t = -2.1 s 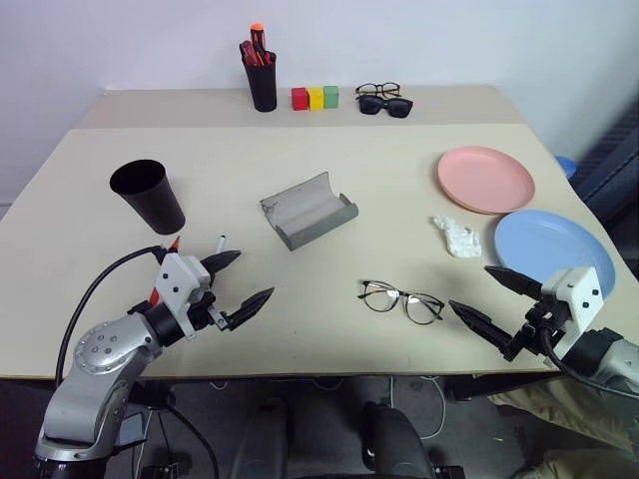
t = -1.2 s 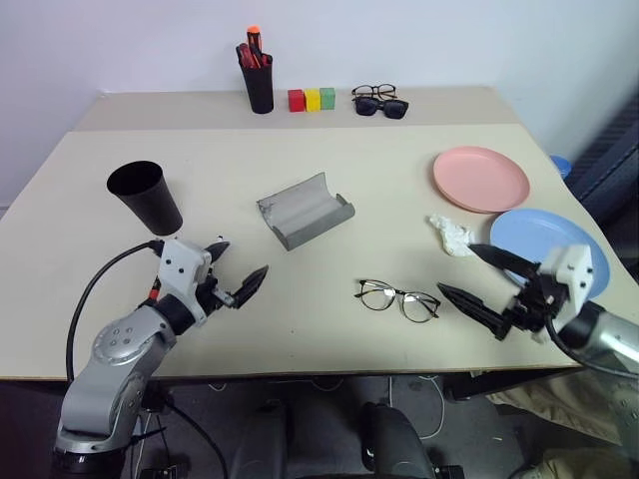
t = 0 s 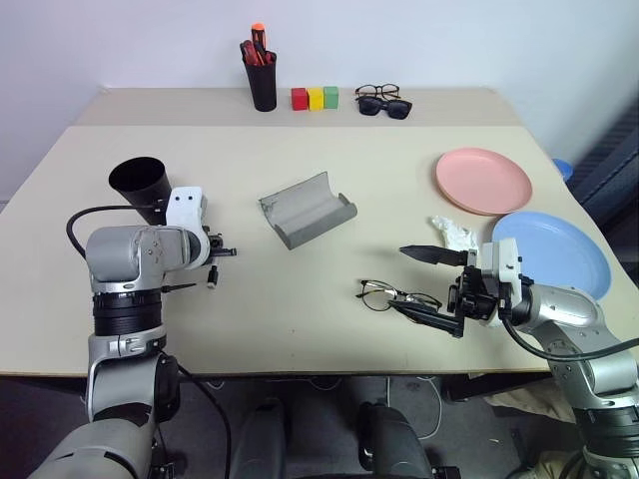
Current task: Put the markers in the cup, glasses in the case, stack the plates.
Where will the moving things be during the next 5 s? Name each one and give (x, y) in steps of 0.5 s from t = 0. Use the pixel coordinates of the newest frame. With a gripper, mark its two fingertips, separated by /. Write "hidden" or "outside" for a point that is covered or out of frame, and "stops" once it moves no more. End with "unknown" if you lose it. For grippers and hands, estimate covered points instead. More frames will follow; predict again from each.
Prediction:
white marker: (216, 261) (216, 165) (145, 122) (112, 130) hidden hidden (148, 197) (148, 197) (148, 197) hidden hidden
red and black pen: hidden (162, 273) (162, 273) (162, 273) hidden hidden (153, 274) (166, 272) (179, 242) (116, 122) (103, 129)
left gripper: (208, 255)/(217, 257) (213, 151)/(222, 154) (139, 106)/(148, 108) (104, 116)/(114, 116) (131, 165)/(152, 166) (158, 167)/(196, 175) (146, 252)/(172, 256) (165, 256)/(176, 258) (181, 223)/(190, 226) (109, 105)/(120, 104) (90, 111)/(101, 110)
right gripper: (388, 301)/(399, 249) (382, 279)/(395, 230) (372, 269)/(387, 221) (367, 262)/(383, 215) (368, 263)/(385, 216) (368, 264)/(385, 217) (363, 265)/(380, 218) (365, 266)/(382, 220) (364, 261)/(382, 215) (349, 241)/(367, 190) (343, 242)/(361, 191)

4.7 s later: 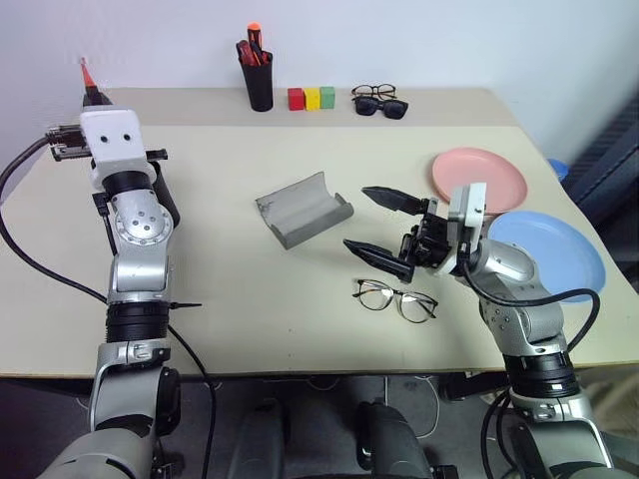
red and black pen: (100, 112) (106, 141) (131, 171) (152, 195) (152, 195) (152, 195) (156, 193) stops
gray glasses case: (307, 211) (307, 211) (303, 211) (300, 211) (297, 218) (291, 248) (313, 263) (325, 258) (325, 253) stops
thin-framed eyeglasses: (398, 300) (398, 300) (394, 299) (391, 298) (391, 298) (391, 298) (407, 300) (417, 301) stops
left gripper: (88, 94)/(100, 93) (91, 123)/(102, 121) (210, 163)/(229, 169) (312, 210)/(335, 227) (309, 233)/(320, 242) (297, 275)/(302, 280) (318, 292)/(322, 297) (330, 287)/(333, 292) (330, 282)/(333, 287) (331, 274)/(335, 285) (330, 257)/(336, 286)
right gripper: (343, 241)/(361, 190) (343, 243)/(361, 192) (361, 251)/(384, 204) (378, 258)/(406, 215) (385, 257)/(417, 214) (387, 257)/(420, 214) (389, 257)/(423, 215) (392, 264)/(427, 226) (415, 292)/(449, 254) (447, 318)/(481, 279) (448, 319)/(486, 281)

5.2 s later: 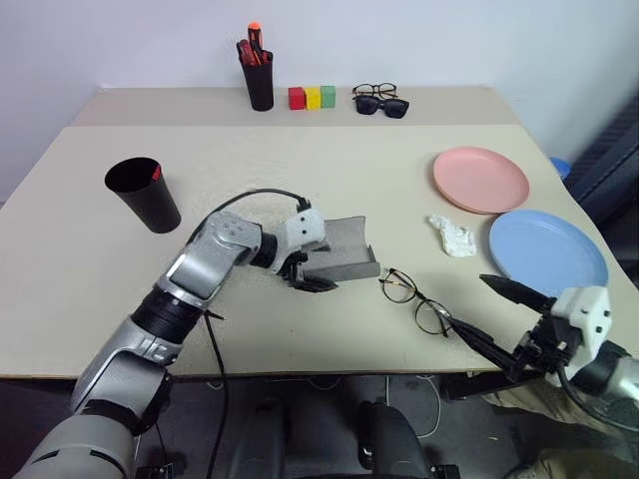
thin-framed eyeglasses: (417, 301) (417, 301) (417, 301) (417, 301) (417, 301) (418, 299) (421, 242) (365, 231) (321, 246) (323, 253) (324, 256)
left gripper: (330, 249)/(338, 286) (301, 266)/(299, 313) (294, 279)/(291, 327) (294, 278)/(293, 325) (295, 281)/(294, 328) (290, 284)/(290, 332) (291, 281)/(293, 329) (285, 286)/(288, 334) (278, 290)/(282, 338) (279, 222)/(280, 242) (297, 183)/(297, 187)
right gripper: (439, 313)/(479, 276) (423, 314)/(448, 281) (412, 292)/(435, 264) (408, 301)/(439, 279) (407, 304)/(437, 283) (418, 294)/(425, 289) (421, 237)/(425, 233) (365, 228)/(369, 223) (321, 245)/(324, 241) (378, 280)/(397, 254) (425, 327)/(456, 288)

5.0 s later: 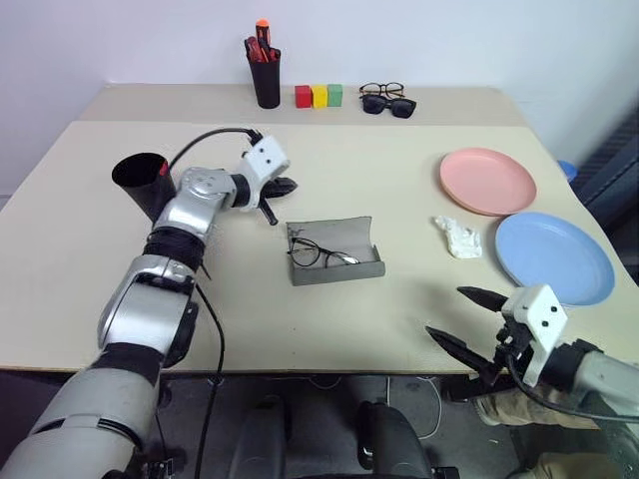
red and black pen: (168, 189) (168, 189) (168, 189) (168, 189) (165, 190) (157, 193) (152, 195) stops
gray glasses case: (334, 250) (339, 271) (345, 285) (345, 285) (343, 286) (338, 286) stops
blue plate: (557, 259) (557, 259) (557, 259) (557, 259) (556, 239) (552, 188) (513, 157) (471, 169) stops
crumpled white tissue: (462, 238) (462, 238) (462, 238) (462, 238) (459, 237) (453, 234) stops
left gripper: (297, 183)/(297, 187) (315, 243)/(314, 247) (344, 260)/(343, 264) (371, 229)/(374, 249) (374, 222)/(385, 266) (367, 214)/(383, 256) (353, 209)/(375, 248) (338, 209)/(363, 246) (343, 207)/(366, 244) stops
right gripper: (425, 327)/(456, 288) (431, 308)/(470, 276) (456, 286)/(499, 265) (478, 272)/(520, 260) (483, 248)/(516, 238) (496, 193)/(514, 185) (473, 160)/(482, 152) (441, 192)/(456, 184) (445, 234)/(461, 228) (444, 213)/(452, 209) (447, 151)/(454, 148)

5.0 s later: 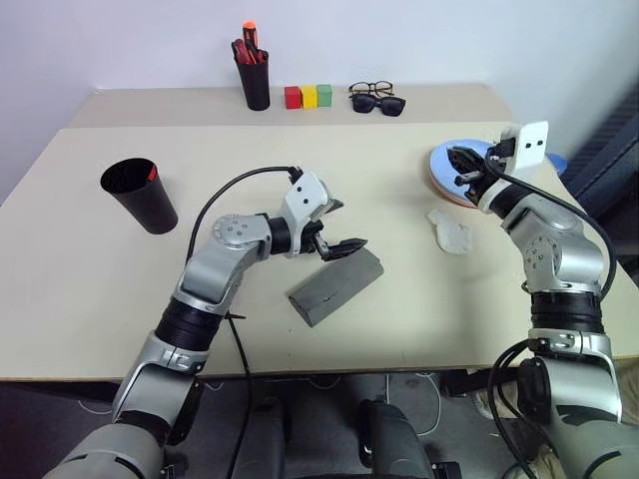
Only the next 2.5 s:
crumpled white tissue: (448, 233) (448, 233) (448, 233) (451, 227) (495, 123) (450, 165)
left gripper: (344, 205)/(367, 242) (341, 206)/(364, 243) (336, 208)/(360, 243) (336, 208)/(361, 243) (339, 213)/(365, 247) (329, 205)/(359, 239)
right gripper: (447, 151)/(454, 148) (431, 196)/(451, 191) (417, 233)/(448, 227) (439, 227)/(446, 224) (481, 133)/(490, 131) (464, 140)/(495, 133)

